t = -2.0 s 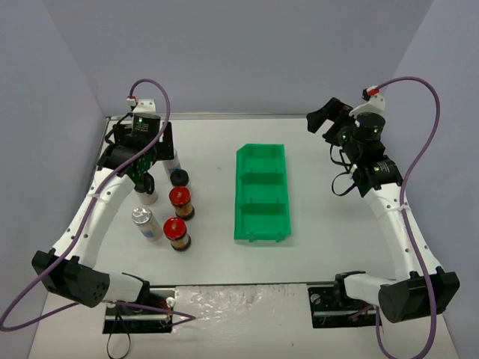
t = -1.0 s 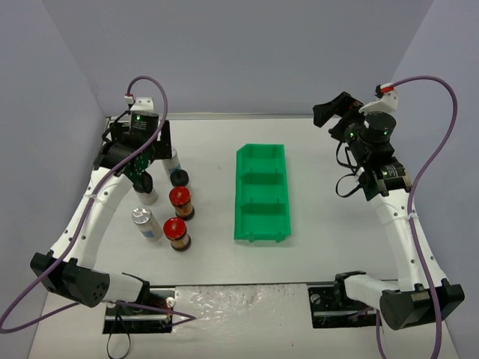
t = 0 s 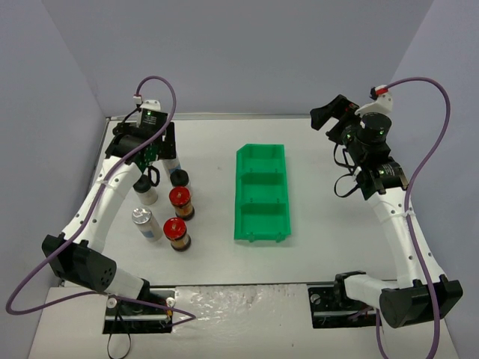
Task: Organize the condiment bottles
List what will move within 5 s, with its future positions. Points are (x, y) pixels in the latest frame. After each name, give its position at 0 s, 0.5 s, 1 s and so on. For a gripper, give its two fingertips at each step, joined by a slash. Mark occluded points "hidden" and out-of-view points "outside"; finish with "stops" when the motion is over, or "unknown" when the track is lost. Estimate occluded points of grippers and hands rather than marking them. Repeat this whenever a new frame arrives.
silver-capped white bottle: (171, 160) (171, 160) (171, 160) (171, 160) (171, 160) (171, 160) (172, 159) (186, 146) hidden (265, 145) (268, 147)
left gripper: (133, 156)/(172, 157) (133, 156)/(172, 156) (135, 153)/(173, 154) (139, 147)/(176, 147) (152, 139)/(185, 137) (155, 160)/(186, 158) (159, 164)/(183, 160) (174, 148)/(195, 147) (198, 111)/(225, 111) (250, 149)/(269, 155) (253, 151)/(273, 157)
right gripper: (314, 127)/(332, 139) (311, 129)/(329, 140) (310, 129)/(328, 141) (310, 132)/(328, 143) (310, 134)/(328, 145) (310, 138)/(328, 150) (311, 140)/(329, 151) (311, 140)/(329, 151) (311, 141)/(329, 153) (314, 147)/(332, 159) (314, 151)/(332, 162)

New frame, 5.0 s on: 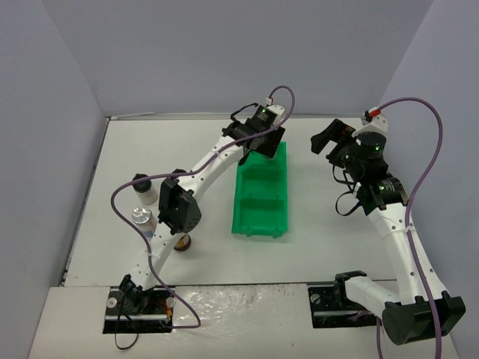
left gripper: (253, 150)/(272, 157) (256, 154)/(275, 161) (254, 156)/(279, 167) (249, 156)/(278, 170) (210, 142)/(243, 150) (154, 149)/(189, 148) (132, 174)/(164, 164) (130, 191)/(161, 177) (135, 190)/(164, 175) (128, 189)/(161, 171) (131, 192)/(160, 177)
right gripper: (314, 151)/(332, 162) (314, 153)/(331, 164) (313, 155)/(330, 165) (312, 156)/(330, 166) (312, 158)/(329, 168) (311, 158)/(329, 168) (303, 161)/(321, 170) (298, 162)/(316, 171) stops

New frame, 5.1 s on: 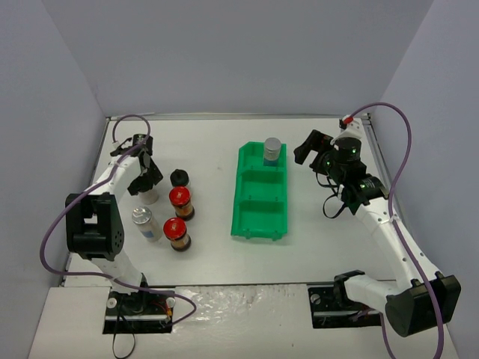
black-capped white shaker: (145, 189) (146, 158) (159, 143) (200, 153) (241, 162) (265, 171) hidden hidden hidden hidden (275, 186)
left gripper: (132, 192)/(159, 178) (133, 164)/(159, 152) (147, 149)/(172, 141) (188, 157)/(211, 155) (229, 165)/(251, 168) (258, 178)/(276, 185) (265, 190)/(283, 198) (266, 191)/(284, 200) (261, 188)/(285, 200) (251, 185)/(277, 197) (216, 174)/(248, 184)
right gripper: (297, 162)/(315, 171) (297, 162)/(315, 171) (298, 161)/(316, 171) (304, 161)/(323, 172) (310, 161)/(330, 173) (314, 161)/(333, 174) stops

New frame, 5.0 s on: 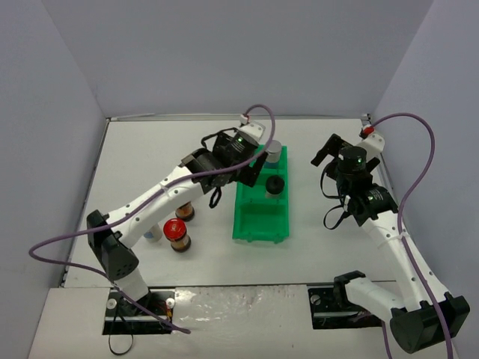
black-capped white shaker: hidden (180, 182) (180, 182) (182, 182) (183, 182) (186, 170) (226, 165) (245, 177) (251, 182) (252, 185) (253, 185)
left gripper: (219, 174)/(251, 185) (168, 163)/(200, 162) (163, 182)/(198, 178) (167, 185)/(196, 181) (168, 185)/(196, 182) (174, 173)/(197, 172) (214, 167)/(234, 173) (233, 178)/(251, 185) (238, 182)/(256, 190) (240, 186)/(258, 194) (241, 187)/(260, 195)

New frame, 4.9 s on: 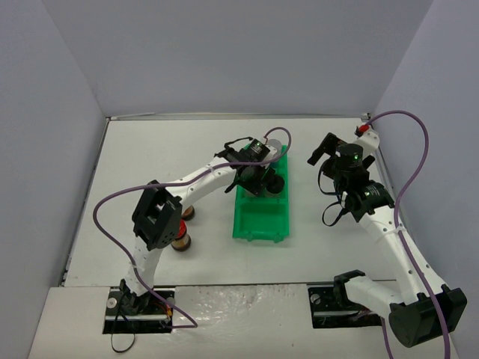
red-lidded sauce jar: (182, 203) (182, 203) (182, 203) (182, 203) (182, 203) (182, 203) (187, 203) (195, 184) (237, 181) (260, 196) (270, 207)
left gripper: (241, 187)/(259, 194) (239, 185)/(263, 196) (235, 185)/(261, 196) (212, 183)/(242, 192) (176, 190)/(209, 191) (168, 200)/(201, 197) (171, 206)/(201, 202) (183, 191)/(209, 191) (225, 189)/(246, 196) (248, 202)/(267, 211) (259, 210)/(278, 219)

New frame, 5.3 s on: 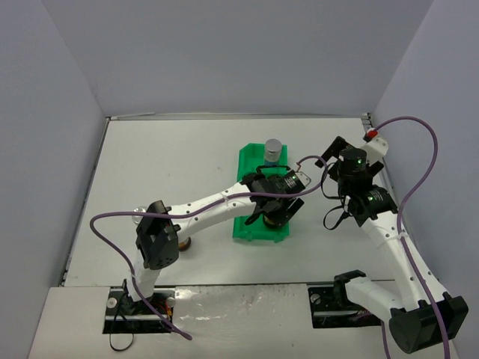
left gripper: (265, 215)/(284, 224) (265, 219)/(283, 228) (266, 221)/(284, 230) (266, 221)/(284, 230) (264, 219)/(285, 231) (261, 216)/(287, 232) (260, 215)/(287, 230) (246, 213)/(274, 226) (207, 204)/(237, 212) (182, 210)/(214, 214) (163, 221)/(197, 221)

